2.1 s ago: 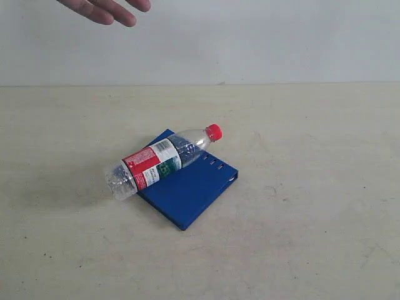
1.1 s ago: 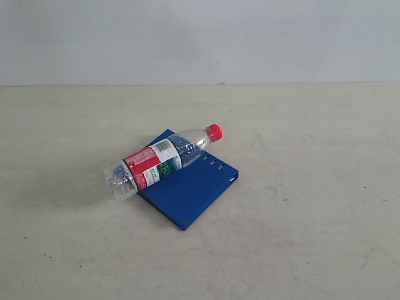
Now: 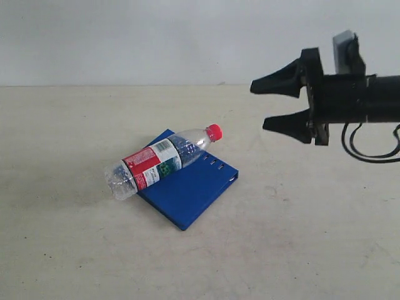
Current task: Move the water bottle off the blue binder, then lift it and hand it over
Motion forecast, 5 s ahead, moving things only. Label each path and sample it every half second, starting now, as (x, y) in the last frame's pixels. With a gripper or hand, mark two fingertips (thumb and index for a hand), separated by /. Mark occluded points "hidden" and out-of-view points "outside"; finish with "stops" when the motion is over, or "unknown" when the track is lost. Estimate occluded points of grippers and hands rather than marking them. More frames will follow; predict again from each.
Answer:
clear water bottle with red cap: (161, 163) (161, 161) (157, 158) (187, 137) (226, 111) (278, 103) (315, 100) (332, 92) stops
human hand: outside outside (28, 0)/(45, 2) (39, 6)/(56, 15) (53, 14)/(69, 32) (77, 16)/(92, 37) (94, 19)/(108, 40) (99, 23)/(113, 44) (93, 21)/(107, 42) (89, 19)/(104, 41) (83, 16)/(98, 38)
robot's right gripper: (251, 90)/(262, 123) (203, 123)/(221, 147) (195, 125)/(212, 151) (179, 120)/(188, 133) (232, 66)/(238, 79) (305, 56)/(314, 65) (326, 47)/(338, 42) (327, 23)/(352, 12) (252, 11)/(271, 8) (198, 159)/(222, 155) (199, 180)/(224, 178)

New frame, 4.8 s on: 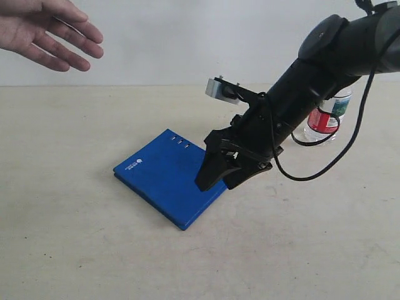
blue ring binder: (176, 178) (176, 178) (176, 178) (177, 177) (182, 175) (186, 170) (185, 169) (183, 166) (180, 165) (179, 164) (184, 161)
human hand: (86, 17)/(101, 39) (79, 13)/(95, 35) (88, 2)/(103, 24) (96, 0)/(111, 2) (81, 0)/(95, 2) (71, 0)/(86, 4) (70, 0)/(86, 5) (67, 0)/(83, 7) (67, 0)/(83, 12) (79, 0)/(88, 26) (72, 2)/(82, 29)
robot's left gripper: outside outside (5, 180)/(7, 179) (109, 198)/(136, 177) (140, 185)/(163, 165) (157, 162)/(176, 148) (160, 174)/(164, 172) (168, 163)/(169, 163) (160, 172)/(162, 172) (159, 172)/(160, 173) (162, 167)/(163, 168)
robot's right gripper: (199, 186)/(224, 185) (202, 181)/(227, 177) (205, 185)/(229, 180) (199, 142)/(224, 139) (210, 155)/(230, 157) (206, 157)/(224, 160) (211, 159)/(220, 160) (206, 159)/(220, 161) (198, 148)/(209, 152) (195, 130)/(207, 133) (211, 121)/(224, 124)

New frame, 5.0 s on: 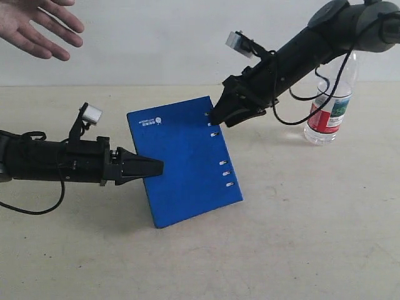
blue ring binder: (184, 161) (168, 158) (168, 159) (166, 161) (170, 161) (196, 145) (206, 113) (128, 42) (113, 37) (119, 62) (129, 78)
human hand: (72, 2)/(82, 29) (75, 1)/(82, 28) (78, 1)/(82, 30) (80, 1)/(85, 27) (83, 3)/(88, 24) (90, 0)/(99, 13) outside (104, 14)/(109, 31) outside (102, 41)/(103, 78) (106, 52)/(120, 99)
robot's left gripper: (162, 167)/(163, 168) (145, 161)/(145, 161) (145, 161)/(145, 162) (143, 163)/(144, 164) (136, 164)/(146, 172) (93, 123)/(95, 123) (24, 62)/(27, 63) outside outside outside outside
robot's right gripper: (211, 121)/(224, 124) (218, 126)/(236, 127) (202, 140)/(214, 138) (168, 162)/(175, 154) (169, 167)/(175, 158) (202, 150)/(208, 143) (199, 131)/(204, 120) (129, 34)/(143, 11) (124, 12)/outside outside outside

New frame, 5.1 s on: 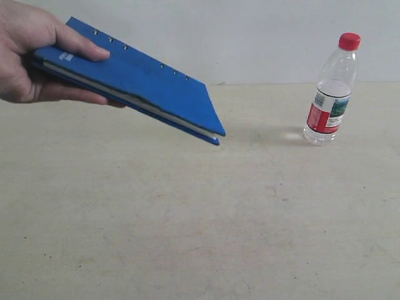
blue ring binder: (131, 80) (127, 46) (123, 39) (99, 53) (83, 57) (90, 66) (87, 58) (93, 61) (96, 65) (94, 62) (91, 55)
human hand: (107, 54)/(124, 104) (98, 14)/(119, 66) (96, 5)/(118, 59) (49, 16)/(84, 68) (10, 18)/(51, 71) (15, 21)/(50, 83) (15, 14)/(51, 75) (23, 19)/(60, 76) (31, 24)/(69, 79) (31, 23)/(70, 76) (26, 16)/(67, 68)
robot's right gripper: outside (357, 95)/(357, 95) (319, 213)/(319, 213) outside outside outside outside outside outside outside outside

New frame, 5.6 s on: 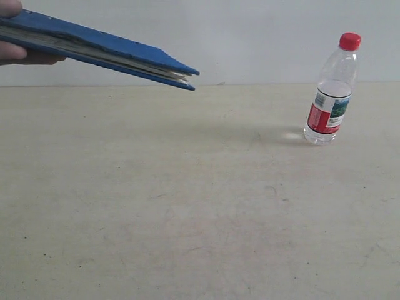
blue ring binder: (88, 45) (85, 45) (81, 43) (81, 40) (89, 42) (87, 46) (82, 48) (79, 53) (82, 57) (77, 53) (69, 45)
human hand: (20, 7)/(64, 59) (22, 9)/(63, 59) (20, 8)/(62, 56) (21, 7)/(64, 52) (31, 9)/(72, 53) (30, 13)/(70, 57) (24, 15)/(63, 62) (20, 18)/(56, 68) (21, 22)/(56, 74) (13, 17)/(47, 70) (4, 10)/(37, 62)

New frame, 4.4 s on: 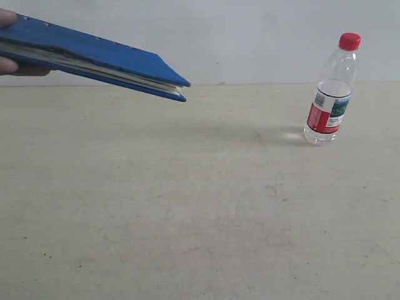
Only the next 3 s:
blue ring binder: (78, 54) (71, 47) (66, 43) (65, 46) (65, 49) (55, 52) (41, 56)
human hand: (15, 18)/(49, 71) (6, 11)/(39, 63) (0, 8)/(32, 60) (0, 10)/(32, 64) (0, 12)/(31, 68) outside outside

